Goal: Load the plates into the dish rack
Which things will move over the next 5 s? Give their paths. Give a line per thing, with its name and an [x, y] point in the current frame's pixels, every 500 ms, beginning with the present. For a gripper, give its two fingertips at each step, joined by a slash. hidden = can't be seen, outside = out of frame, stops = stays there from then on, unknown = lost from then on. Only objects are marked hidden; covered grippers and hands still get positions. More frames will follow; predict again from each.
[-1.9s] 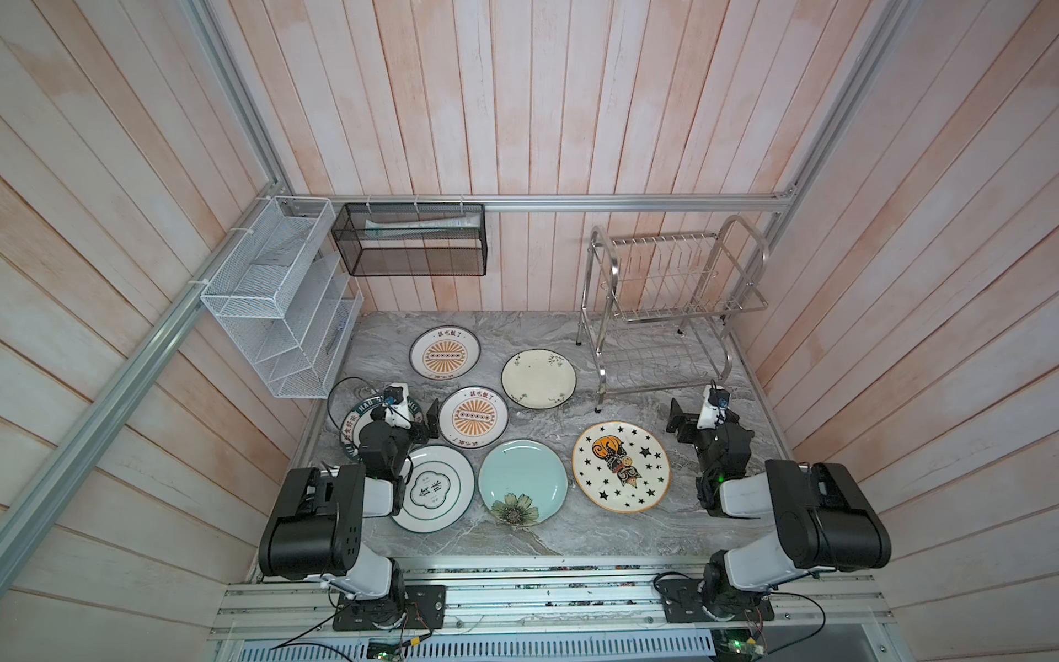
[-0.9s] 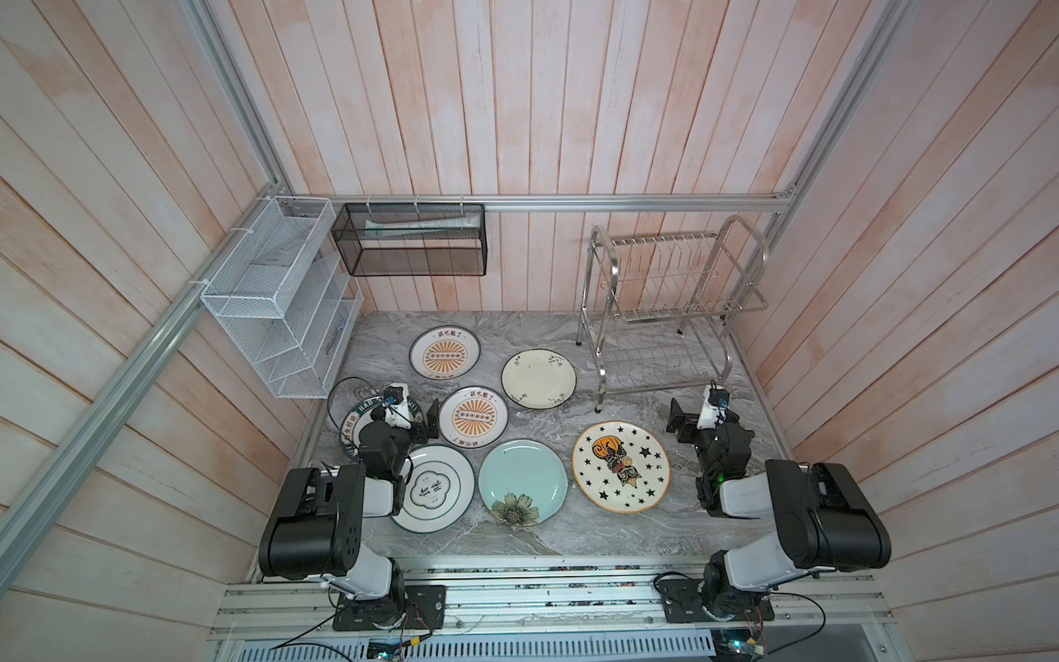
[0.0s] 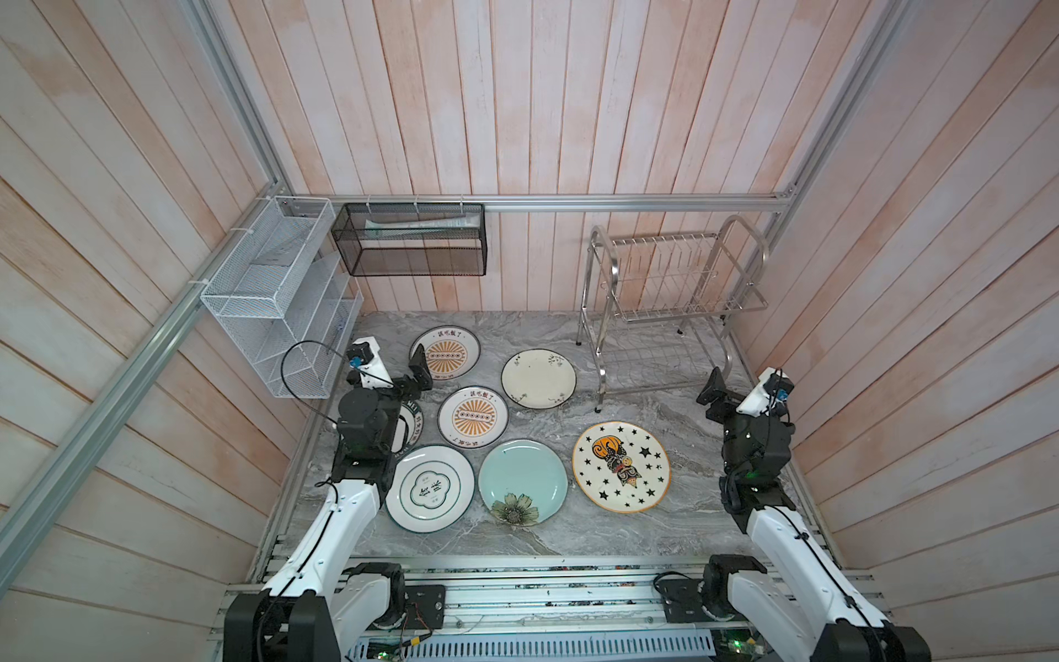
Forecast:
star-patterned plate with orange rim: [620, 467] [620, 467] [620, 467] [620, 467] [619, 466] [617, 460] [619, 453] [624, 446] [617, 437] [605, 424] [593, 414]
robot's left gripper: [379, 354]/[421, 348] [453, 362]/[485, 353] [483, 381]/[513, 370] [495, 384]/[526, 373] [498, 388]/[530, 378] [503, 391]/[534, 379] [508, 393]/[538, 382] [511, 391]/[540, 380] [516, 397]/[543, 386] [542, 416]/[564, 406] [549, 414]/[563, 407]
robot's right gripper: [717, 370]/[760, 386] [680, 399]/[711, 413] [658, 452]/[678, 468] [654, 472]/[665, 483] [654, 475]/[659, 481] [653, 467]/[655, 468] [658, 461]/[659, 463] [661, 452]/[662, 453] [659, 442]/[660, 443] [641, 430]/[642, 431] [630, 414]/[631, 415]

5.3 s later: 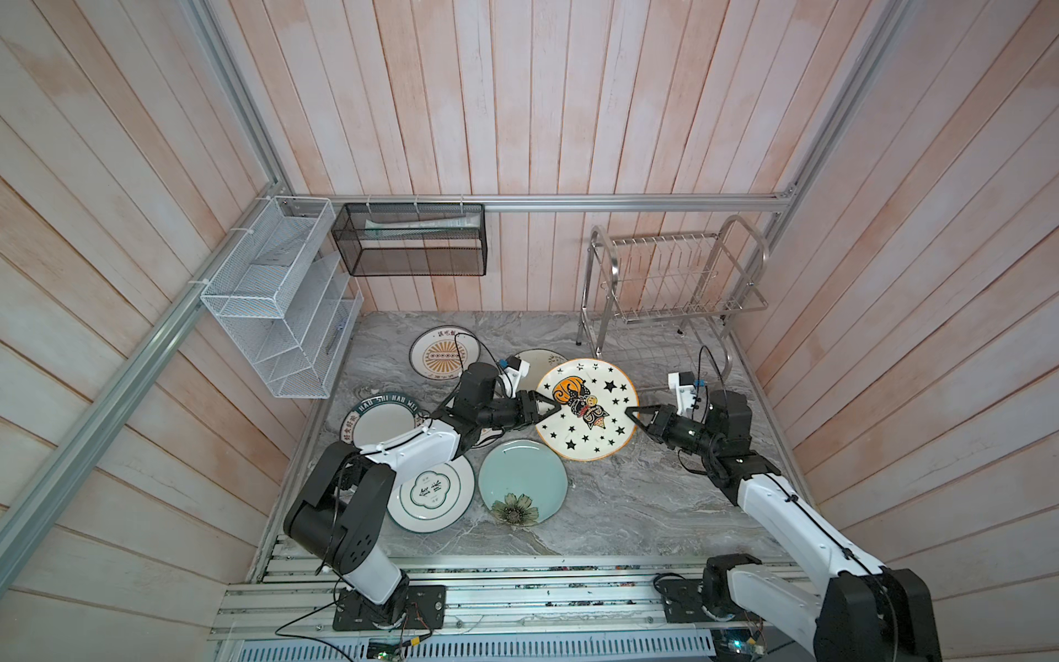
star-patterned plate with orange rim: [586, 409] [585, 403] [580, 394] [573, 387] [566, 384] [562, 379] stops
robot's left gripper: [551, 412]/[561, 407] [553, 406]/[556, 405] [551, 397]/[552, 396] [542, 389]/[543, 389] [534, 389]/[535, 389] [527, 383]/[528, 383] [526, 382]/[527, 381] [525, 380]/[526, 380] stops
robot's right gripper: [627, 410]/[628, 411] [624, 405]/[625, 406] [622, 394]/[624, 396] [611, 375]/[618, 380] [597, 369]/[604, 373] [591, 371]/[597, 374] [585, 374]/[591, 376] stops

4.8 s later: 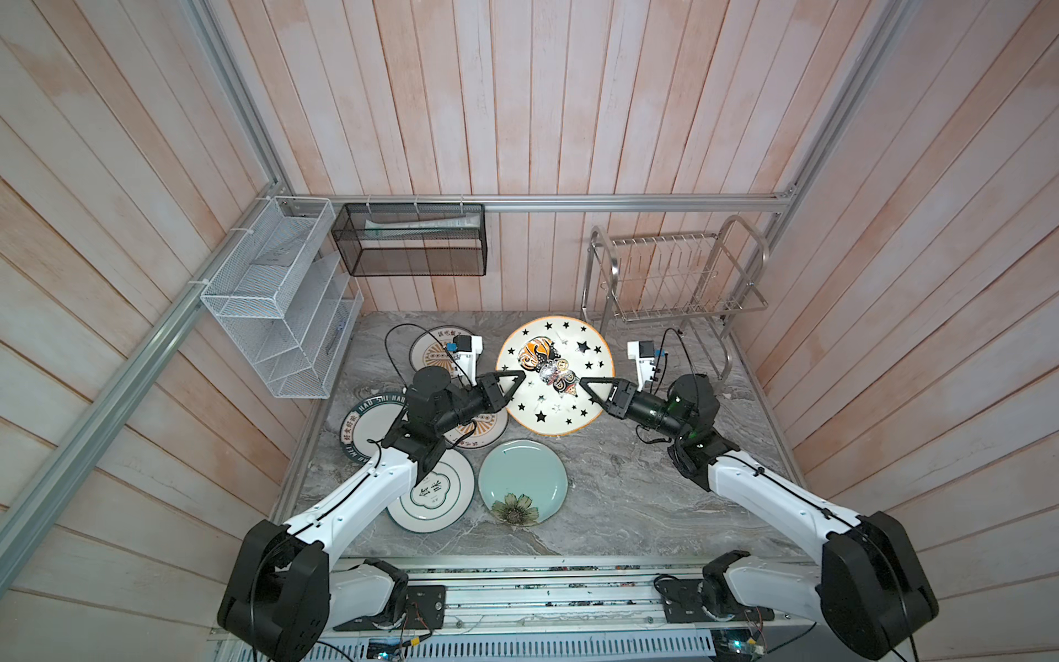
star-patterned plate with orange rim: [556, 376] [560, 378] [576, 368] [599, 326] [640, 285] [702, 242] [743, 220] [751, 220] [750, 223] [740, 230] [740, 237]
robot's left gripper: [520, 375]/[524, 374] [517, 372]/[526, 370] [510, 372]/[521, 370] [501, 365]/[513, 365] [499, 369]/[511, 367] stops
robot's right gripper: [581, 380]/[582, 381] [585, 382]/[586, 382] [603, 375]/[604, 375] [626, 338]/[627, 338] [664, 300]/[666, 300] [722, 261]/[724, 262] [765, 236]/[769, 237] [771, 232]/[776, 233] [769, 230]/[774, 231] [758, 234]/[764, 234] [760, 234]/[766, 234]

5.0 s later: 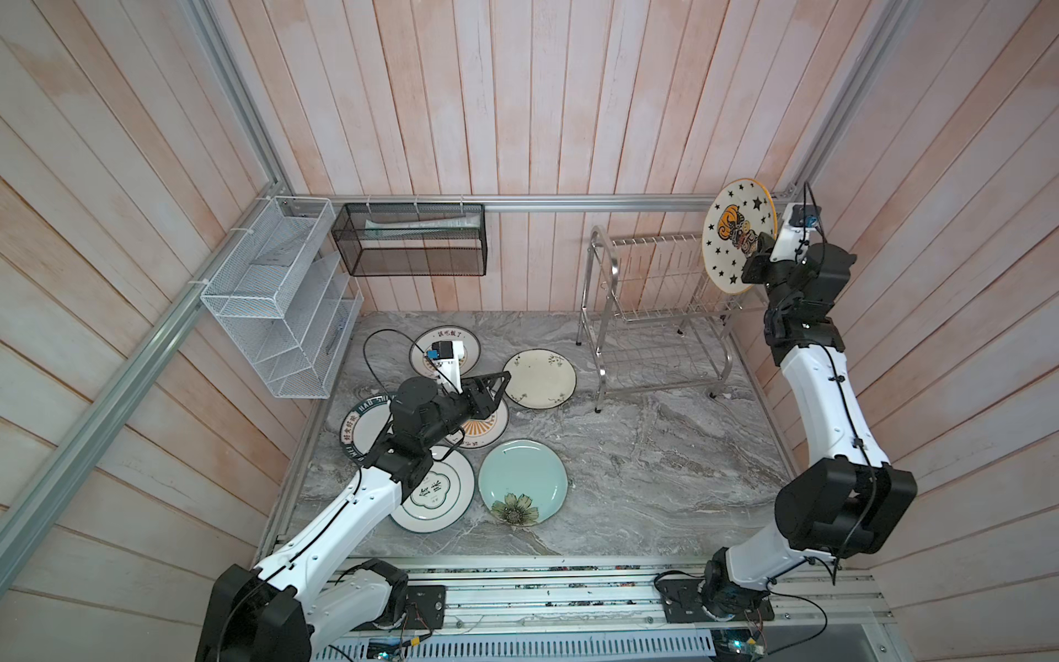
robot's left gripper: [496, 376]/[509, 375] [496, 376]/[508, 374] [496, 375]/[508, 374] [496, 375]/[508, 374] [496, 375]/[509, 374] [496, 375]/[508, 374] [494, 375]/[508, 373] [492, 374]/[506, 372] [491, 378]/[507, 375] [501, 389]/[519, 386] [497, 404]/[516, 398]
robot's right gripper: [760, 234]/[766, 234] [752, 240]/[758, 240] [751, 236]/[756, 236] [750, 235]/[754, 234] [752, 218]/[766, 217] [749, 215]/[774, 215] [767, 199]/[806, 202] [778, 183]/[835, 180] [646, 338]/[667, 333] [586, 413]/[600, 408] [571, 425]/[583, 424]

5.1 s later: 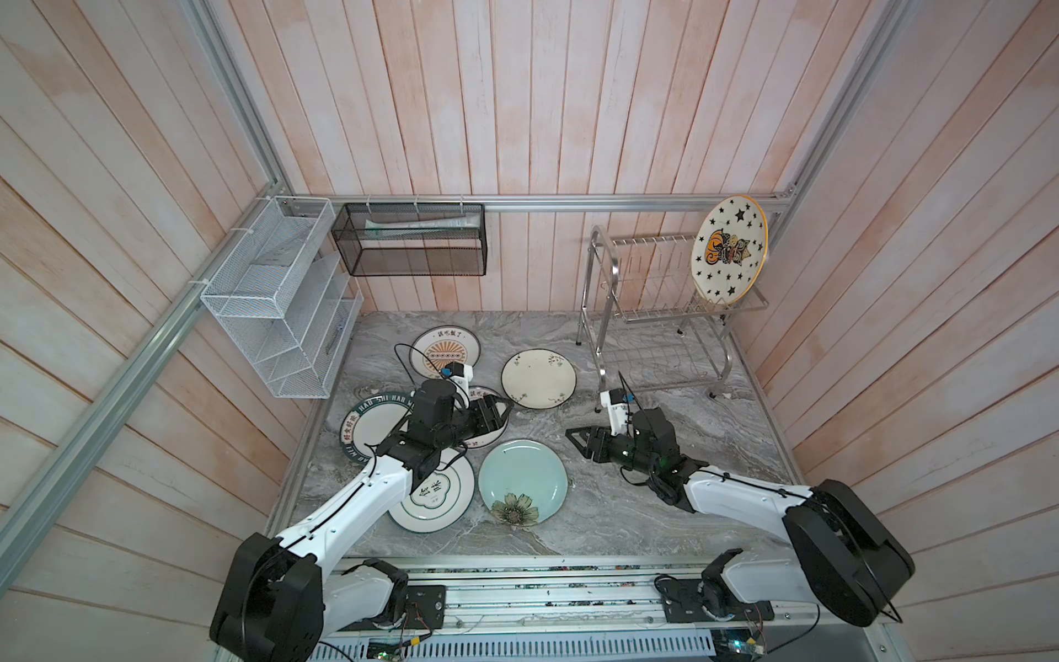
mint green flower plate: [523, 483] [523, 483] [523, 483] [523, 483] [523, 481] [544, 465] [556, 449] [557, 426] [552, 419] [549, 412] [549, 410]
robot's left gripper: [493, 410]/[512, 403] [485, 438]/[507, 429] [486, 431]/[508, 422] [487, 430]/[508, 420] [487, 427]/[508, 418] [488, 426]/[509, 417] [492, 424]/[512, 415] [497, 424]/[517, 415] [506, 429]/[521, 422] [514, 423]/[523, 419] [519, 418]/[520, 417]
robot's right gripper: [567, 432]/[580, 432] [557, 454]/[567, 456] [556, 465]/[566, 469] [553, 470]/[559, 473] [556, 473]/[558, 473] [580, 461]/[581, 462] [593, 449]/[595, 450] [592, 421]/[593, 422] [589, 417]/[590, 417] stops

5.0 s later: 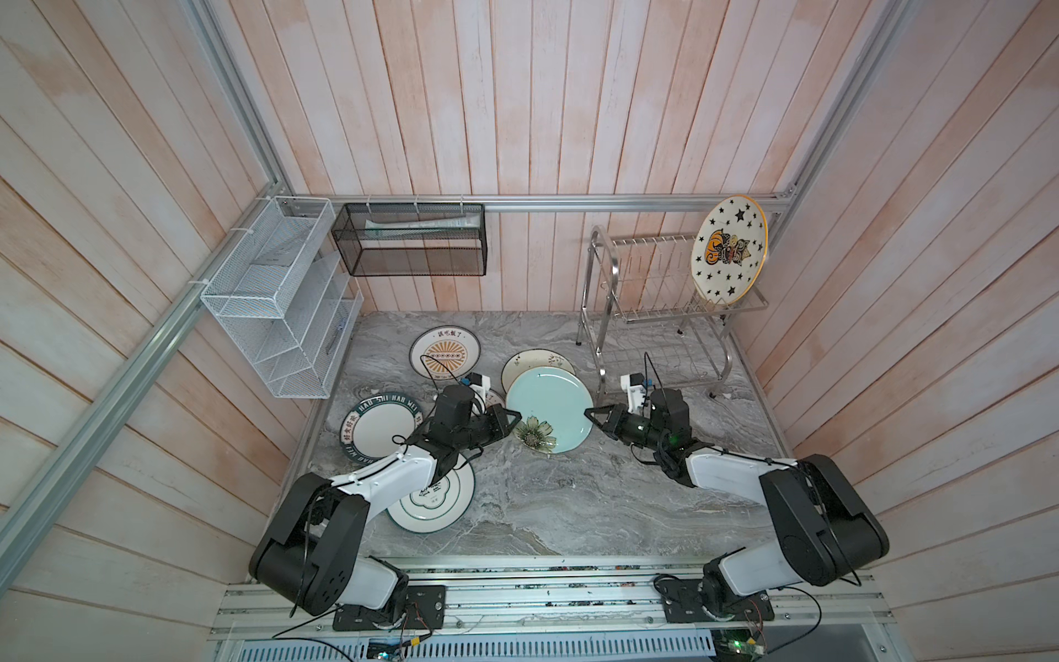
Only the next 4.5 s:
mint green flower plate: [549, 410] [549, 409] [546, 406] [548, 403] [548, 402] [546, 404] [552, 402] [570, 391] [579, 356] [619, 286]
robot's right gripper: [585, 412]/[586, 412] [585, 411]/[586, 412] [579, 406]/[582, 409] [572, 407]/[575, 410] [570, 406]/[572, 408] [568, 406]/[569, 407] [575, 406]/[576, 407] [597, 396]/[600, 397] [601, 365]/[604, 366] [636, 297]/[638, 298]

